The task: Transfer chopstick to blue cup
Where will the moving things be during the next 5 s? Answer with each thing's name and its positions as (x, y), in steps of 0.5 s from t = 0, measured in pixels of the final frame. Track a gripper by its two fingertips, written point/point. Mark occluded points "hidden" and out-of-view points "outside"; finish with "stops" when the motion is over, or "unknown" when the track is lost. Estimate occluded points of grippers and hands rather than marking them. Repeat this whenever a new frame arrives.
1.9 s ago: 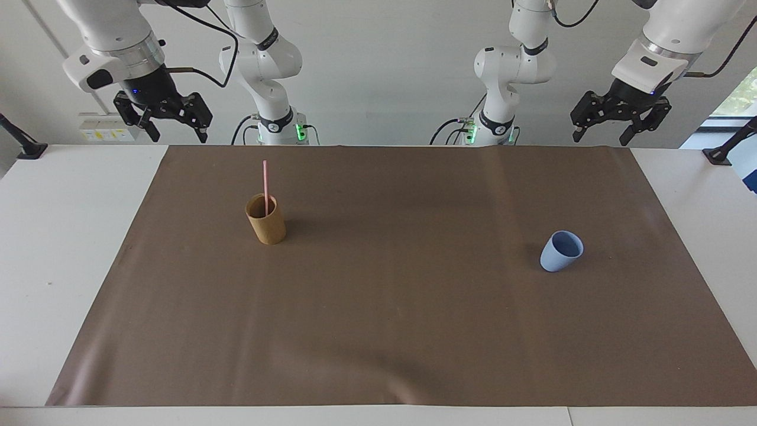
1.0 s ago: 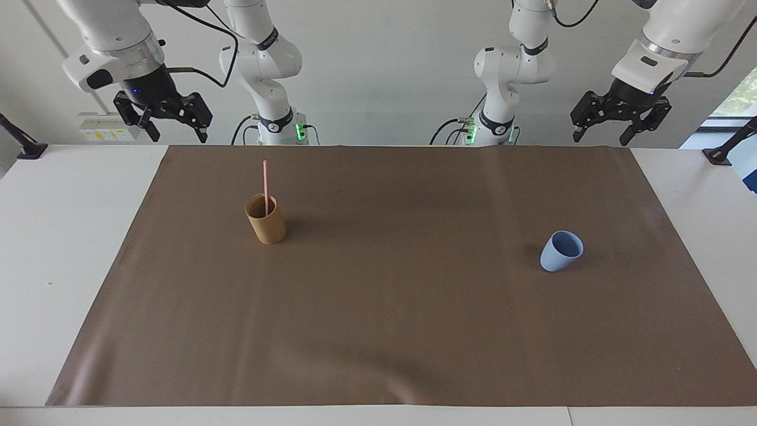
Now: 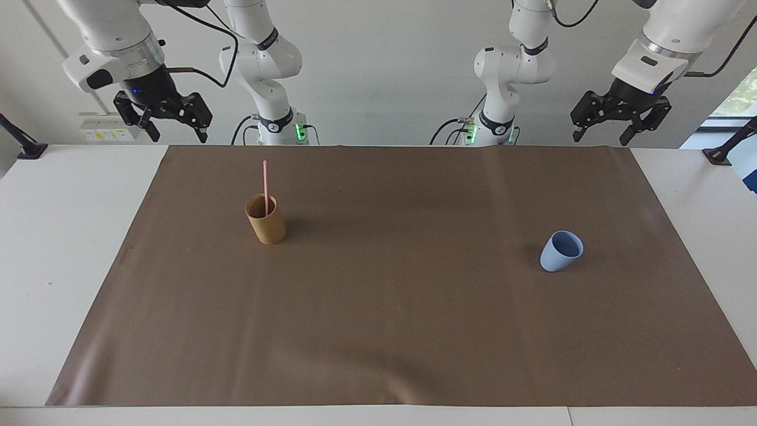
robot's left gripper: (579, 139)/(623, 142) (579, 139)/(623, 142) (579, 139)/(623, 142) (579, 139)/(622, 142) (581, 143)/(626, 146) (591, 170)/(634, 173) (588, 204)/(627, 206) (572, 230)/(608, 233) (571, 246)/(606, 249) (568, 251)/(587, 253) (573, 252)/(575, 253)

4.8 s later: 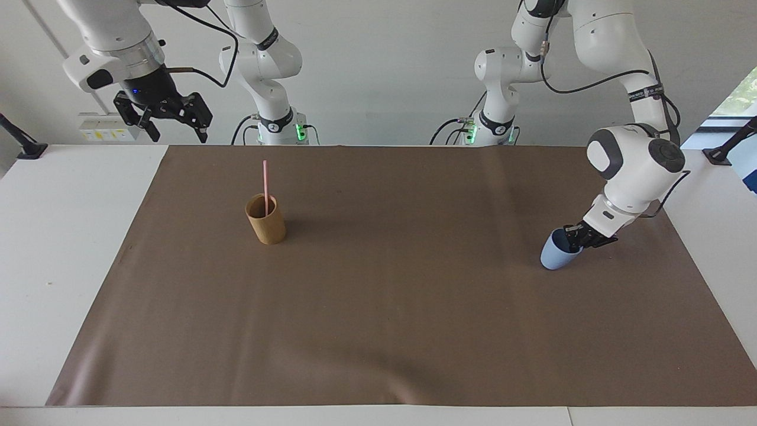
blue cup: (561, 250) (562, 247) (551, 234) (478, 223) (391, 216) (383, 221) (378, 226) stops
robot's left gripper: (573, 252)/(575, 253) (575, 250)/(576, 250) (543, 233)/(545, 234) (455, 222)/(457, 222) (402, 217)/(404, 217) (387, 225)/(389, 225) (381, 227)/(402, 227) (413, 204)/(449, 204) (510, 179)/(551, 183) (579, 154)/(622, 158) (581, 137)/(623, 142)
robot's right gripper: (158, 139)/(202, 140) (157, 138)/(202, 139) (164, 138)/(208, 139) (183, 149)/(224, 149) (228, 167)/(265, 165) (241, 173)/(275, 171) (247, 172)/(275, 171) (266, 171)/(269, 171) (266, 171)/(269, 170) (264, 171)/(267, 171) (259, 160)/(262, 160)

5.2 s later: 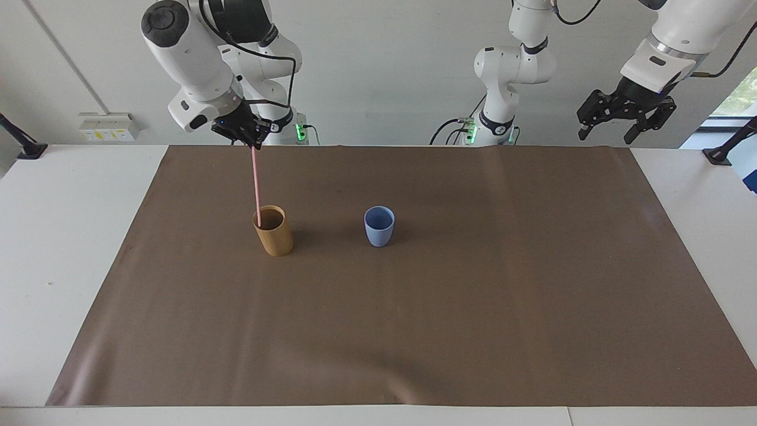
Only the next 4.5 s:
pink chopstick: (257, 185) (293, 158) (351, 162) (380, 184) (382, 189) (381, 197) (382, 204) stops
robot's right gripper: (254, 145)/(258, 145) (280, 113)/(283, 113) (350, 118)/(353, 118) (383, 147)/(386, 148) (384, 153)/(387, 154) (380, 160)/(394, 164) (346, 168)/(380, 174) (294, 178)/(332, 182) (228, 165)/(268, 169) (167, 138)/(209, 141)

